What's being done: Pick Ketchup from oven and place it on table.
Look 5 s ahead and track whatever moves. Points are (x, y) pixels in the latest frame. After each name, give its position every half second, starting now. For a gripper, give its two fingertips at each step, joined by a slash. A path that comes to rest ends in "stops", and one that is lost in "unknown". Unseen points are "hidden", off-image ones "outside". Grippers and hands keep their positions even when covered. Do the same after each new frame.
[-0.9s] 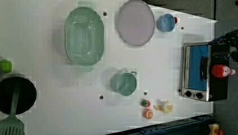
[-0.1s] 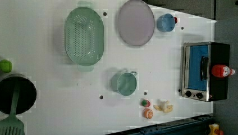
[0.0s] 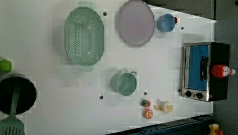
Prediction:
red ketchup bottle: (222, 71) (222, 71) (222, 71) (222, 71) (222, 73) hidden (219, 51) (190, 63) (164, 64) (152, 72) (152, 72)
black robot gripper: outside outside (229, 64)/(228, 79) (228, 64)/(227, 79) (226, 67)/(226, 79) outside (215, 42)/(223, 55) (185, 56)/(194, 65) (161, 57)/(170, 66) (148, 65)/(158, 75) (169, 48)/(177, 62)

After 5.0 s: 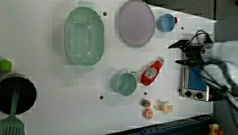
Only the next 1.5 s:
black robot gripper: (167, 48)/(175, 62) (184, 47)/(192, 62) (200, 46)/(210, 63) (217, 46)/(227, 63)

